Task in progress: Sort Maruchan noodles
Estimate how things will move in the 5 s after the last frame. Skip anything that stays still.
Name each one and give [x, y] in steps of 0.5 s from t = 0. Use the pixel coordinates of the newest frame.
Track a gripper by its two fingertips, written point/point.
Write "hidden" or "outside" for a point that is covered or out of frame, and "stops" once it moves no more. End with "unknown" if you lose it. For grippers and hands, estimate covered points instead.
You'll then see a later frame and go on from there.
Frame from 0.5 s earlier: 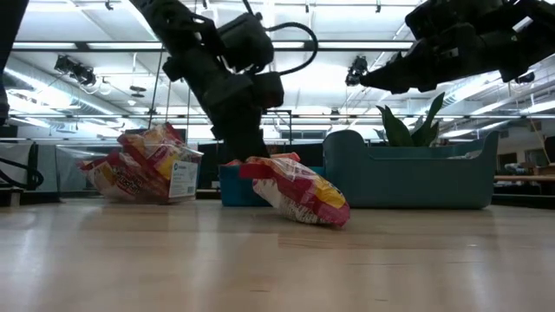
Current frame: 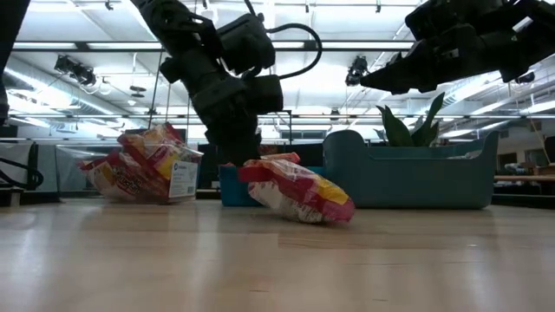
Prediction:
red and yellow ramen packet: [297, 190] [248, 156] [198, 122] [146, 99] [131, 133] [111, 141] stops
robot's left gripper: [265, 187]/[265, 184] [250, 136]/[250, 136] [206, 67]/[206, 67] [133, 68]/[133, 68] [101, 111]/[102, 111] [77, 118]/[91, 119] [175, 73]/[181, 64] [184, 81]/[185, 65] [174, 83]/[172, 71] [170, 77]/[169, 70] [170, 83]/[171, 78]
robot's right gripper: [367, 79]/[361, 81] [368, 79]/[361, 82] [367, 81]/[361, 83] [365, 82]/[359, 85] [364, 80]/[358, 82] [365, 80]/[359, 83] [369, 88]/[363, 90] [399, 59]/[392, 65] [413, 49]/[408, 58] [425, 51]/[420, 62] [421, 61]/[418, 68]

